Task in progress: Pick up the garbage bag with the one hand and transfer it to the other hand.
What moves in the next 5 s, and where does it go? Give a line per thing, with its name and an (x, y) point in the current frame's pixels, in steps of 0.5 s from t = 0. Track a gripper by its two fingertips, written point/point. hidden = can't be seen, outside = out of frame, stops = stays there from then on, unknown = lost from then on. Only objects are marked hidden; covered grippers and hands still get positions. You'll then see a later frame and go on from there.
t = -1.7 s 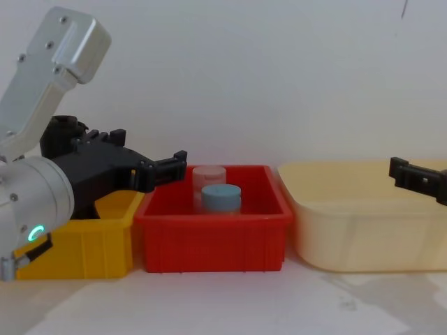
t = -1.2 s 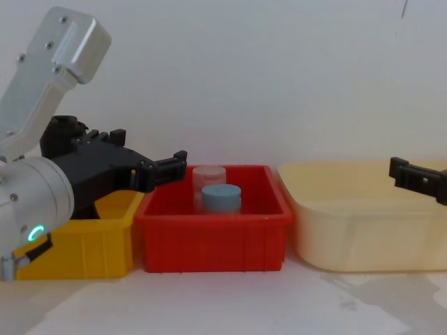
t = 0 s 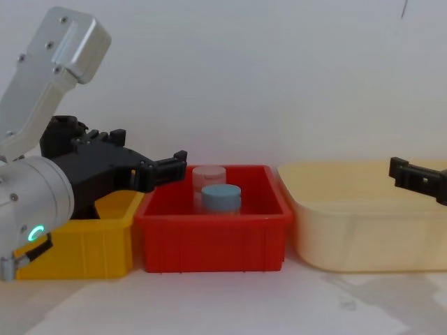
left gripper: (119, 142)/(182, 165) (119, 142)/(182, 165) (119, 142)/(182, 165) (119, 142)/(182, 165) (116, 140)/(179, 162) (92, 135)/(151, 150) (44, 130)/(93, 135) (35, 133)/(64, 135) (43, 137)/(63, 139) (46, 141)/(68, 145) (47, 147)/(72, 151)
right gripper: (395, 169)/(446, 155) (395, 169)/(446, 155) (395, 169)/(446, 155) (395, 169)/(446, 155) (391, 166)/(446, 154) (371, 154)/(430, 146) (334, 133)/(389, 131) (305, 131)/(346, 130) (286, 134)/(316, 134) (279, 129)/(306, 129) (278, 118)/(303, 119)

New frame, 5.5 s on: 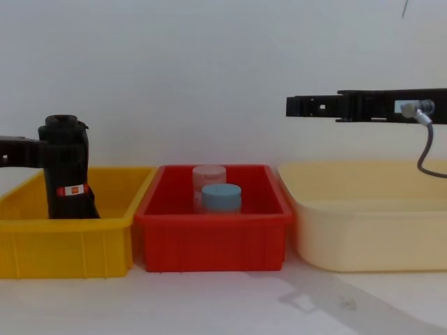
left gripper: (52, 149)/(81, 155) (56, 149)/(82, 155) (61, 149)/(84, 155) (63, 150)/(80, 155) stops
right gripper: (289, 107)/(316, 107) (290, 109)/(317, 109) (290, 111)/(318, 111) (262, 125)/(289, 124) (226, 143)/(251, 140) (201, 145)/(221, 141) (188, 152)/(208, 148) (187, 167)/(206, 162) (193, 183)/(211, 176) (198, 197)/(216, 187) (199, 199)/(217, 190)

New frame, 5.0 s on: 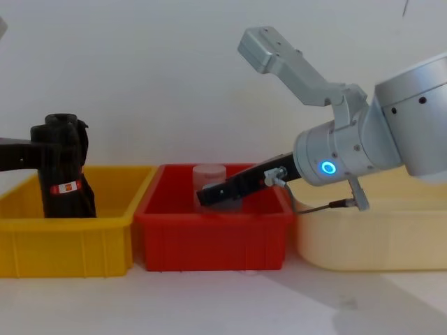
black garbage bag roll: (64, 185) (64, 185) (64, 185) (64, 185) (64, 185) (69, 159) (105, 98) (168, 63) (227, 79) (259, 99) (270, 108)
toothpick jar with blue lid: (221, 216) (222, 216) (226, 215) (226, 214) (227, 211) (236, 151) (276, 100) (333, 103) (370, 129) (372, 175) (371, 202)
left gripper: (66, 151)/(75, 155) (66, 151)/(75, 155) (66, 151)/(75, 155) (66, 151)/(75, 155) (66, 151)/(75, 155) (71, 123)/(81, 127) (108, 63)/(118, 63) (172, 28)/(179, 26) (231, 44)/(237, 42) (263, 63)/(269, 62) (274, 72)/(279, 71)
right gripper: (199, 199)/(217, 190) (200, 198)/(217, 190) (205, 195)/(214, 191) (205, 195)/(214, 190) (206, 192)/(214, 187) (218, 123)/(226, 121) (261, 69)/(270, 70) (319, 73)/(329, 74) (355, 100)/(365, 99) (365, 114)/(387, 112) (363, 119)/(394, 116)

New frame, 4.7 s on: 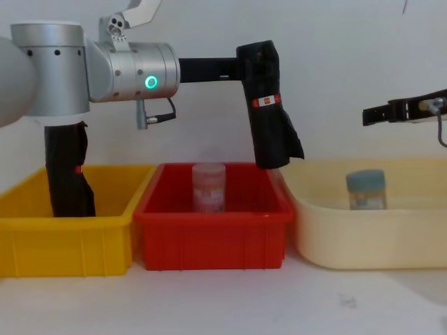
black garbage bag roll: (267, 105) (272, 110) (274, 112) (274, 112) (275, 112) (275, 112) (275, 112) (275, 112) (276, 110) (278, 110) (295, 100)
left gripper: (271, 70)/(276, 68) (277, 74)/(281, 73) (278, 75)/(283, 74) (278, 75)/(283, 74) (279, 75)/(284, 75) (279, 75)/(284, 75) (279, 75)/(284, 75) (279, 75)/(284, 75) (279, 75)/(284, 75) (278, 75)/(287, 75) (274, 75)/(293, 74)
right gripper: (365, 118)/(395, 115) (361, 120)/(393, 116) (331, 116)/(362, 113) (300, 120)/(329, 116) (270, 125)/(299, 119) (258, 132)/(289, 123) (252, 132)/(285, 123) (252, 128)/(283, 121) (256, 125)/(280, 119) (258, 124)/(279, 119) (274, 113)/(295, 110)

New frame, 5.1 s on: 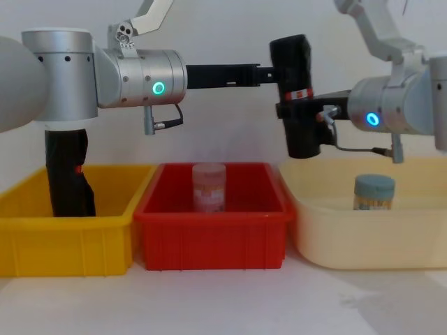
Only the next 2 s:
black garbage bag roll: (299, 97) (363, 73) (393, 117) (422, 161) (446, 195)
right gripper: (279, 111)/(300, 107) (342, 87)/(365, 84) (376, 81)/(394, 79) (411, 75)/(423, 74) (438, 70)/(446, 70)

